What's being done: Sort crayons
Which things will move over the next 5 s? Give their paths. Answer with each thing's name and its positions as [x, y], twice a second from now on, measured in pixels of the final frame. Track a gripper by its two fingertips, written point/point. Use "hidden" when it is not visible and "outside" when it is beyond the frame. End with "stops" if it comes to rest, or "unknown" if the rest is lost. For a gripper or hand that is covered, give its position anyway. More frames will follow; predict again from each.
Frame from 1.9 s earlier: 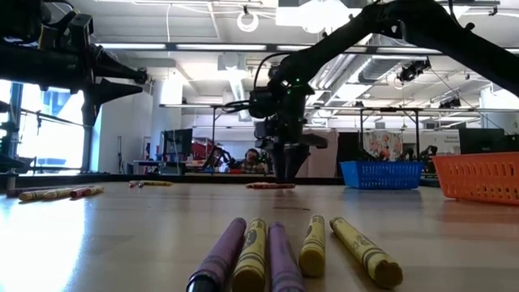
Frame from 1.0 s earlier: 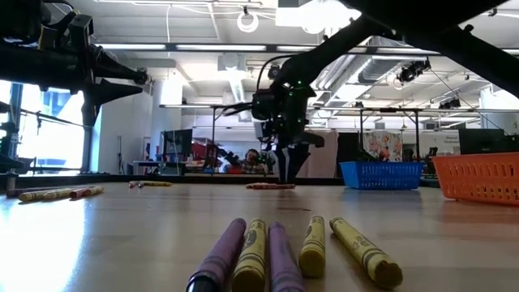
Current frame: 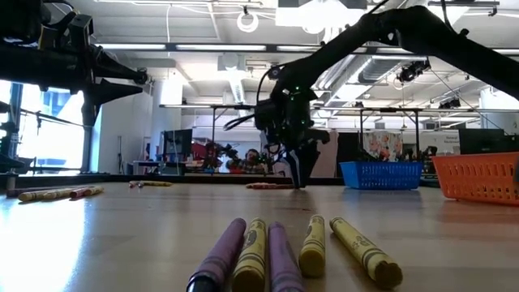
red crayon: [281, 187] [270, 186] [268, 185] [268, 185] [274, 185] [281, 186] stops
robot's right gripper: [307, 192]/[302, 194] [293, 179]/[289, 180] [277, 179]/[272, 179] [279, 180]/[270, 179] [269, 182]/[261, 180] [273, 182]/[265, 181] [279, 183]/[271, 182] [286, 173]/[278, 173] [292, 179]/[284, 180] stops

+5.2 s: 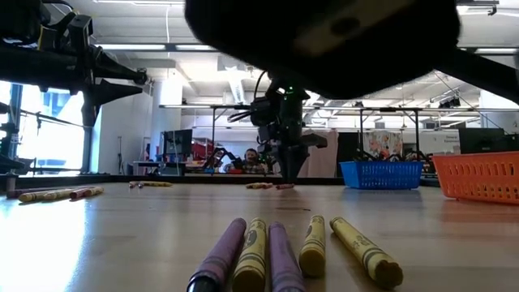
red crayon: [285, 187] hidden hidden hidden [308, 170] [302, 145] [285, 133] [256, 132] [296, 148] [332, 147] [349, 154]
robot's right gripper: [290, 182]/[287, 183] [293, 192]/[290, 193] [295, 194]/[295, 194] [305, 186]/[305, 186] [320, 165]/[320, 165] [322, 143]/[322, 143] [297, 135]/[297, 135] [270, 137]/[270, 137] [305, 151]/[305, 151] [354, 155]/[354, 155] [368, 159]/[368, 158]

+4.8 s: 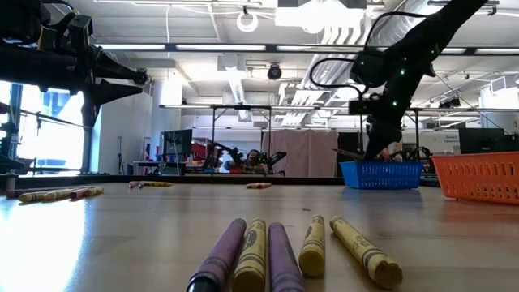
robot's left gripper: [143, 90]/[144, 80] [143, 90]/[144, 80] [143, 90]/[144, 80] [143, 90]/[144, 80] [143, 90]/[144, 80] [142, 86]/[143, 76] [149, 68]/[149, 57] [207, 65]/[209, 57] [227, 134]/[233, 133] [241, 172]/[247, 173] [249, 168]/[256, 169]
robot's right gripper: [366, 160]/[366, 160] [380, 163]/[381, 161] [355, 126]/[357, 124] [309, 52]/[311, 53] [310, 32]/[313, 32] [328, 28]/[332, 26] [332, 20]/[336, 18] [340, 12]/[344, 10] [355, 38]/[359, 38] [352, 57]/[356, 56] [352, 59]/[356, 59]

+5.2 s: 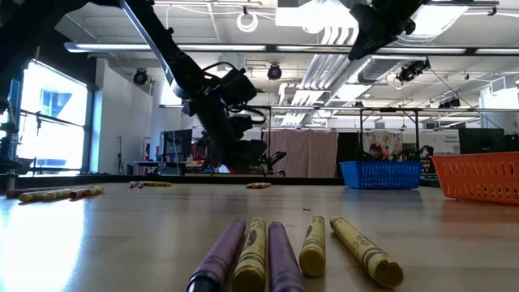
yellow crayon: [255, 186] [255, 186] [255, 186] [250, 186] [241, 185] [251, 169] [283, 135] [315, 101] [333, 72] [340, 54] [337, 56]
red crayon: [259, 186] [259, 186] [259, 186] [273, 186] [289, 186] [303, 186] [313, 187] [324, 187] [328, 187] stops
yellow crayon: [262, 186] [262, 186] [262, 186] [287, 186] [318, 187] [338, 187] [344, 187] [350, 187] stops
red crayon: [265, 186] [265, 186] [265, 186] [291, 186] [323, 187] [343, 188] [349, 188] [356, 188] stops
robot's left gripper: [240, 170]/[246, 171] [245, 165]/[250, 166] [250, 167]/[256, 168] [248, 179]/[256, 181] [242, 183]/[250, 185] [241, 184]/[242, 185] [311, 112]/[311, 112] [331, 82]/[331, 82] [342, 60]/[342, 60] [344, 38]/[344, 38] [340, 43]/[340, 43]
robot's right gripper: [351, 59]/[355, 59] [350, 59]/[354, 59] [348, 60]/[352, 60] [348, 60]/[352, 61] [348, 60]/[352, 61] [353, 64]/[357, 65] [379, 87]/[384, 87] [391, 82]/[396, 81] [401, 71]/[407, 73] [394, 56]/[400, 62] [393, 58]/[399, 64]

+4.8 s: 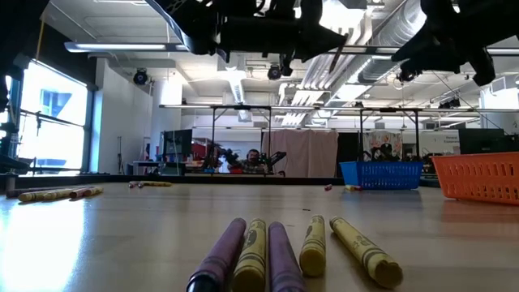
yellow crayon: [338, 54] [336, 59] [322, 65] [309, 50] [309, 42] [313, 39] [317, 36] [319, 35] [351, 66] hidden hidden
robot's left gripper: [341, 42]/[341, 42] [340, 45]/[340, 45] [328, 53]/[328, 53] [309, 43]/[309, 43] [314, 28]/[314, 28] [322, 24]/[322, 24] [325, 18]/[325, 18] [327, 13]/[327, 13] [325, 17]/[329, 14] [313, 54]/[319, 51] [307, 68]/[312, 65]
robot's right gripper: [394, 60]/[400, 67] [377, 57]/[383, 64] [338, 51]/[341, 57] [325, 43]/[327, 48] [315, 54]/[317, 59] [314, 47]/[316, 57] [311, 30]/[313, 42] [312, 32]/[312, 33] [331, 56]/[332, 56] [448, 129]/[449, 130] [487, 154]/[491, 157]

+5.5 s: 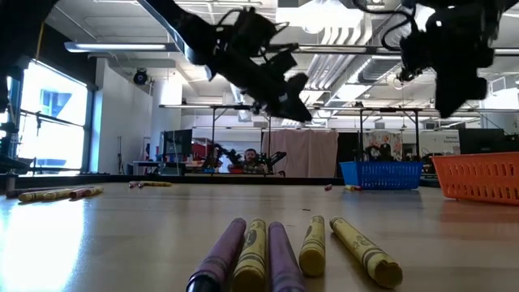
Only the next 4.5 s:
red crayon: [328, 187] [328, 187] [328, 187] [328, 187] [328, 187] [327, 187] [317, 187] [304, 185] [324, 137] [359, 135]
robot's left gripper: [304, 120]/[309, 119] [302, 143]/[307, 143] [271, 126]/[275, 129] [225, 115]/[228, 118] [207, 77]/[211, 80] [193, 62]/[197, 65] [190, 64]/[194, 67] [188, 66]/[192, 69] [185, 73]/[189, 75] [197, 69]/[202, 69]
robot's right gripper: [440, 110]/[443, 119] [372, 98]/[378, 103] [331, 140]/[339, 142] [322, 170]/[332, 173] [323, 174]/[331, 177] [323, 183]/[331, 186] [314, 191]/[322, 192] [303, 187]/[304, 187] [320, 129]/[320, 129] [372, 141]/[372, 141]

